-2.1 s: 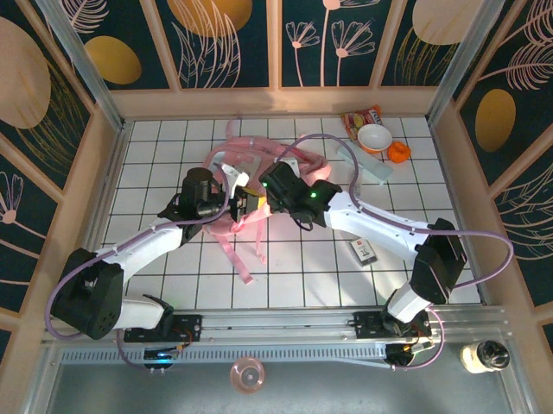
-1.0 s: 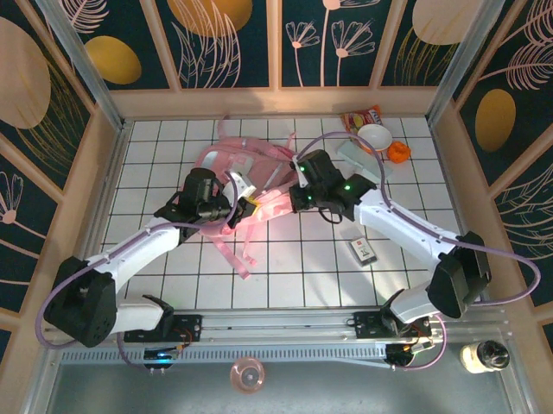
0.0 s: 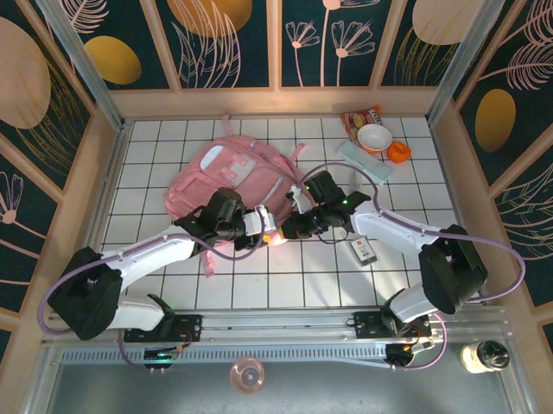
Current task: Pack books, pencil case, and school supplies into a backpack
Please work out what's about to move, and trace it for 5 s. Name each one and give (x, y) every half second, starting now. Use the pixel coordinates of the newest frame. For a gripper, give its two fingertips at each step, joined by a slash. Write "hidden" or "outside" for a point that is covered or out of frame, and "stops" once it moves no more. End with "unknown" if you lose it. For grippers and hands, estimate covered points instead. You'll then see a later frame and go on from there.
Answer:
pink backpack: (234, 190) (232, 190) (230, 190) (229, 190) (226, 193) (224, 195) (222, 197) (224, 200) stops
robot's left gripper: (266, 222)/(269, 236) (257, 228)/(257, 229) (260, 220)/(265, 242) (263, 235)/(263, 236) (239, 230)/(243, 244) (260, 237)/(261, 239) (234, 235)/(235, 239) (243, 229)/(249, 251) (250, 243)/(250, 243) stops
robot's right gripper: (282, 234)/(282, 234) (293, 231)/(293, 231) (277, 238)/(277, 238) (287, 231)/(287, 231) (273, 240)/(273, 240) (274, 240)/(274, 240) (270, 237)/(270, 237) (268, 241)/(268, 241) (269, 245)/(269, 245) (266, 248)/(269, 246) (273, 242)/(273, 242)

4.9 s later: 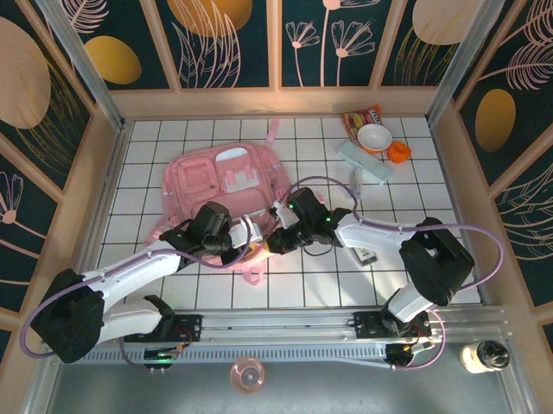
robot's left gripper: (252, 243)/(252, 244) (240, 230)/(246, 250) (254, 229)/(258, 240) (249, 234)/(249, 234) (248, 237)/(248, 237) (248, 235)/(248, 236) (249, 229)/(249, 230) (247, 217)/(258, 241) (259, 229)/(259, 229) (252, 228)/(252, 229) (250, 226)/(250, 227)
robot's right gripper: (269, 246)/(269, 246) (274, 243)/(274, 243) (272, 243)/(272, 243) (277, 226)/(277, 226) (268, 238)/(271, 236) (272, 231)/(272, 231) (279, 215)/(279, 215) (282, 220)/(282, 220) (281, 230)/(281, 230) (272, 226)/(272, 226) (272, 226)/(272, 226)

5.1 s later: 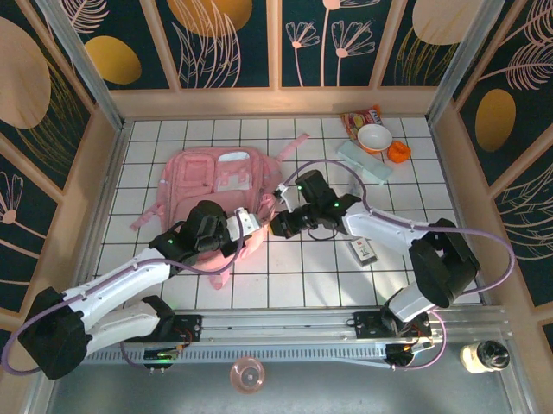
robot's left gripper: (250, 227)/(251, 227) (249, 226)/(254, 236) (239, 228)/(248, 244) (247, 236)/(248, 237) (245, 227)/(246, 228) (226, 208)/(245, 231) (232, 215)/(243, 244) (236, 216)/(236, 217) (216, 193)/(225, 201) (207, 195)/(219, 201) (216, 199)/(237, 219)
robot's right gripper: (269, 229)/(269, 229) (269, 234)/(269, 234) (274, 231)/(274, 231) (268, 235)/(268, 235) (279, 218)/(279, 218) (278, 226)/(278, 226) (285, 222)/(293, 218) (275, 216)/(283, 215) (251, 212)/(260, 214) (241, 218)/(249, 221) (245, 201)/(245, 201)

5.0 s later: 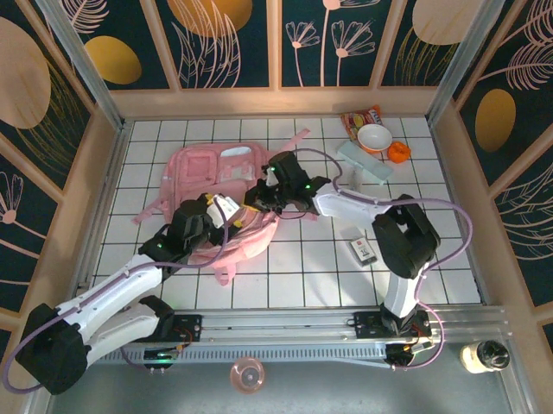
pink backpack: (221, 201) (225, 198) (229, 195) (232, 194) (233, 195) stops
robot's left gripper: (216, 199)/(237, 219) (231, 191)/(247, 209) (232, 188)/(253, 215) (242, 196)/(246, 200) (230, 197)/(231, 198) (232, 199)/(233, 201) (232, 199)/(233, 201) (233, 199)/(234, 201) (233, 199)/(235, 201) (232, 198)/(234, 200) (239, 200)/(250, 224)
robot's right gripper: (245, 201)/(245, 202) (251, 191)/(252, 191) (251, 183)/(252, 184) (252, 182)/(252, 182) (287, 189)/(297, 185) (277, 219)/(283, 211) (270, 216)/(272, 214) (266, 221)/(270, 215) (262, 223)/(268, 218) (271, 217)/(271, 217) (270, 224)/(270, 224)

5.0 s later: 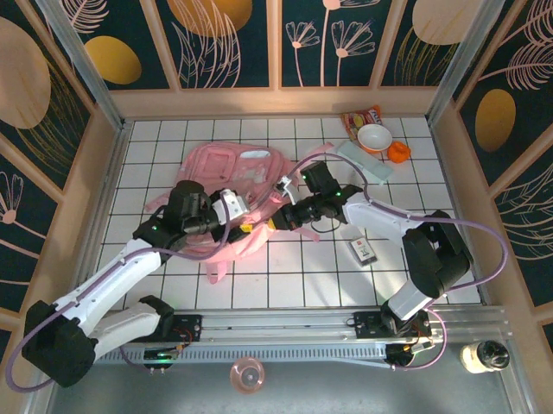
robot's left gripper: (240, 200)/(251, 225) (252, 219)/(252, 219) (249, 223)/(249, 224) (249, 222)/(249, 223) (249, 220)/(249, 221) (250, 219)/(251, 219) (252, 216)/(252, 216) (252, 214)/(252, 215) (252, 215)/(252, 216) stops
robot's right gripper: (270, 224)/(270, 224) (272, 223)/(272, 223) (271, 226)/(271, 226) (266, 231)/(269, 230) (264, 230)/(264, 230) (259, 230)/(259, 230) (260, 226)/(261, 225) (263, 221)/(263, 221) (267, 223)/(267, 223) (272, 216)/(272, 216) (267, 221)/(268, 220)

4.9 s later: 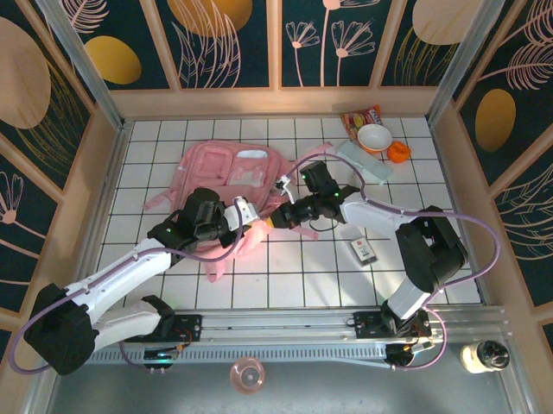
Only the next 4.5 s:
robot's left gripper: (251, 219)/(251, 219) (252, 220)/(252, 220) (251, 220)/(251, 220) (253, 226)/(253, 226) (252, 220)/(252, 220) (237, 205)/(252, 228) (249, 219)/(250, 220) (245, 224)/(246, 226) stops
robot's right gripper: (269, 222)/(269, 221) (264, 221)/(266, 221) (263, 226)/(263, 226) (260, 230)/(260, 230) (268, 220)/(268, 220) (272, 221)/(272, 221) (274, 217)/(274, 217) (294, 212)/(295, 212) (276, 219)/(283, 215) (268, 211)/(275, 214)

